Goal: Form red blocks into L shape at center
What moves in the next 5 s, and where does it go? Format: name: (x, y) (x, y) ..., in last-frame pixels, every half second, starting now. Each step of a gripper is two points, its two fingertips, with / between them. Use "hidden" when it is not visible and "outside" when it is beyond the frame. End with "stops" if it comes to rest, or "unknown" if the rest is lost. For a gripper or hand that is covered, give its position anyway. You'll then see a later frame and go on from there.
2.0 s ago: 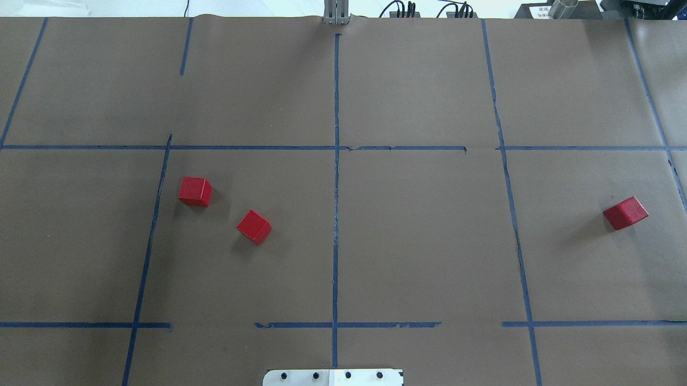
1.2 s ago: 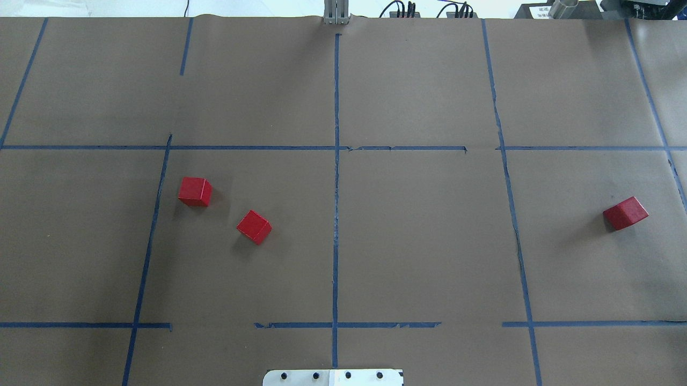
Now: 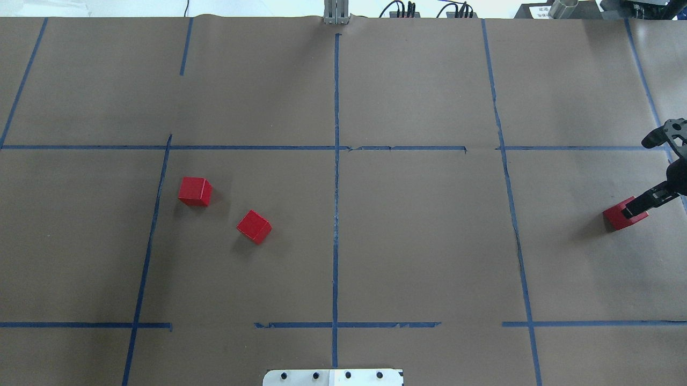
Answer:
red cube: (626, 213) (626, 213) (626, 213) (614, 208) (561, 191) (468, 192) (389, 201) (331, 213) (329, 219) (333, 222) (337, 222)
robot's right gripper: (622, 216)/(653, 201) (611, 220)/(641, 205) (606, 221)/(635, 206) (607, 218)/(625, 209) (548, 197)/(568, 190) (451, 196)/(473, 193) (364, 201)/(389, 202) (318, 215)/(341, 217) (315, 221)/(338, 222) (321, 225)/(344, 225) (323, 225)/(347, 225)

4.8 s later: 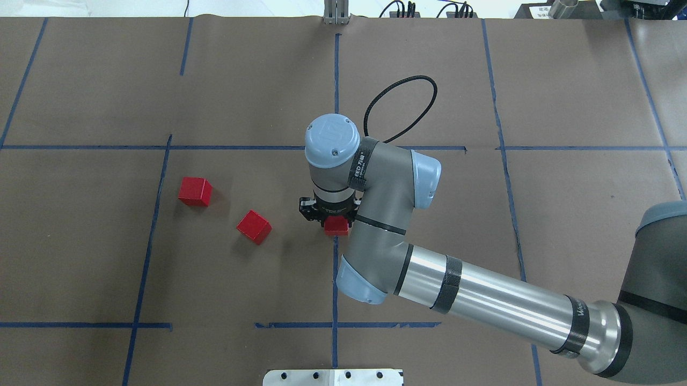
robot's left gripper: outside outside outside outside outside outside outside outside (64, 131)/(90, 155) (186, 180)/(219, 200) (227, 212)/(264, 230)
robot's right gripper: (323, 225)/(346, 225) (323, 225)/(347, 225) (321, 228)/(349, 227) (313, 220)/(351, 220) (331, 164)/(376, 166) (441, 102)/(484, 98) (601, 96)/(638, 82) outside outside stops

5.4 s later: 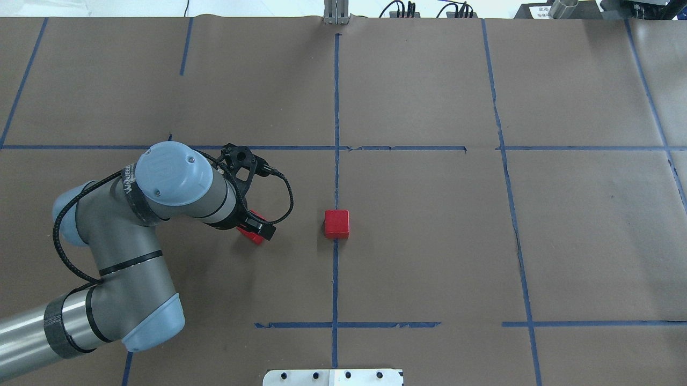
red cube: (254, 227) (254, 227) (254, 227) (255, 228) (257, 225) (264, 213) (297, 199) (319, 193) (328, 195) (336, 198) (337, 199)
robot's left gripper: (230, 214)/(266, 232) (235, 216)/(270, 234) (237, 221)/(272, 239) (244, 221)/(274, 238) (249, 222)/(272, 235) (256, 209)/(278, 216) (289, 198)/(312, 199) (311, 192)/(333, 191) (323, 201)/(346, 200) stops

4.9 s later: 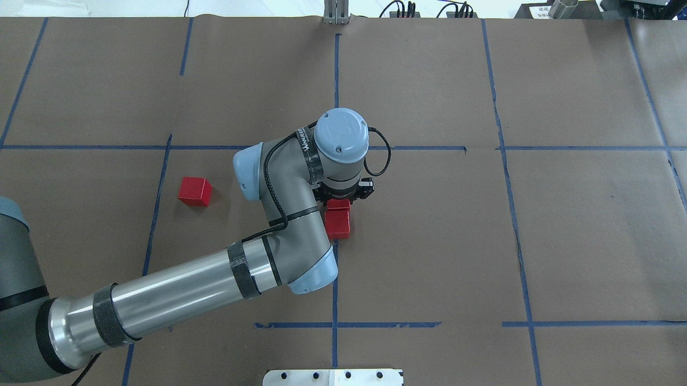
robot's left gripper: (328, 203)/(350, 202) (326, 204)/(349, 202) (325, 204)/(347, 203) (325, 205)/(348, 203) (326, 205)/(348, 204) (326, 206)/(349, 204) (326, 207)/(349, 205) (326, 207)/(349, 206) (322, 207)/(354, 206) (300, 191)/(341, 188) (227, 165)/(268, 165)

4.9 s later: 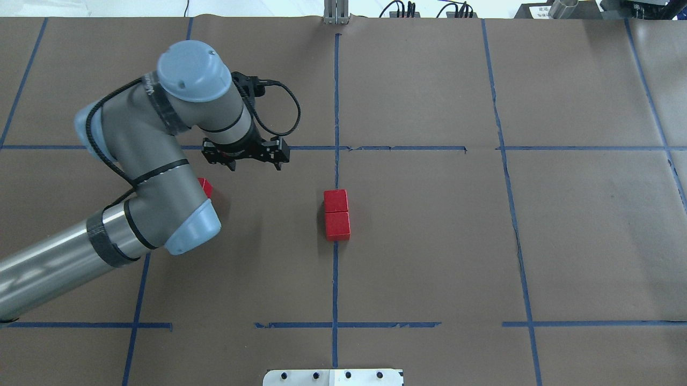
red cube: (195, 192) (195, 192) (195, 192) (195, 192) (195, 192) (195, 192) (196, 192) (202, 188) (231, 195) (263, 202) (279, 203)
robot's left gripper: (239, 169)/(281, 169) (183, 162)/(224, 162) (178, 168)/(219, 169) (177, 174)/(217, 175) (179, 183)/(218, 185) (179, 187)/(217, 189) (186, 191)/(211, 192) (192, 188)/(216, 188) (214, 183)/(236, 172) (256, 210)/(270, 190) (289, 209)/(295, 186)

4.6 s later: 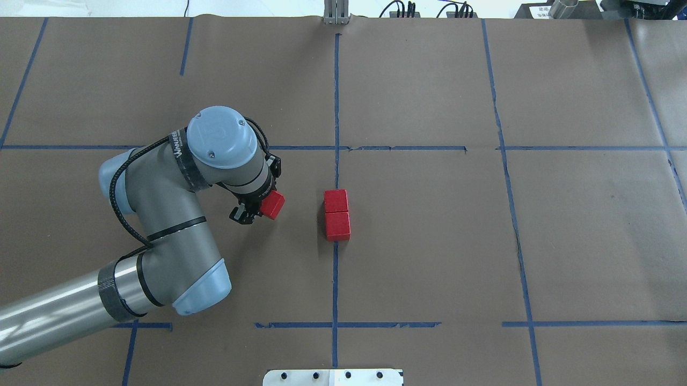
red cube: (268, 204) (281, 202) (294, 201) (306, 200) (307, 199) (308, 199) (309, 200) (310, 203) (311, 206) stops
robot's left gripper: (260, 212)/(273, 191) (294, 208)/(299, 185) (304, 212)/(307, 189) (305, 213)/(306, 191) (306, 213)/(305, 190) (307, 212)/(306, 190) (309, 213)/(307, 191) (308, 217)/(307, 194) (310, 221)/(309, 198) (311, 222)/(310, 200) (311, 230)/(309, 193)

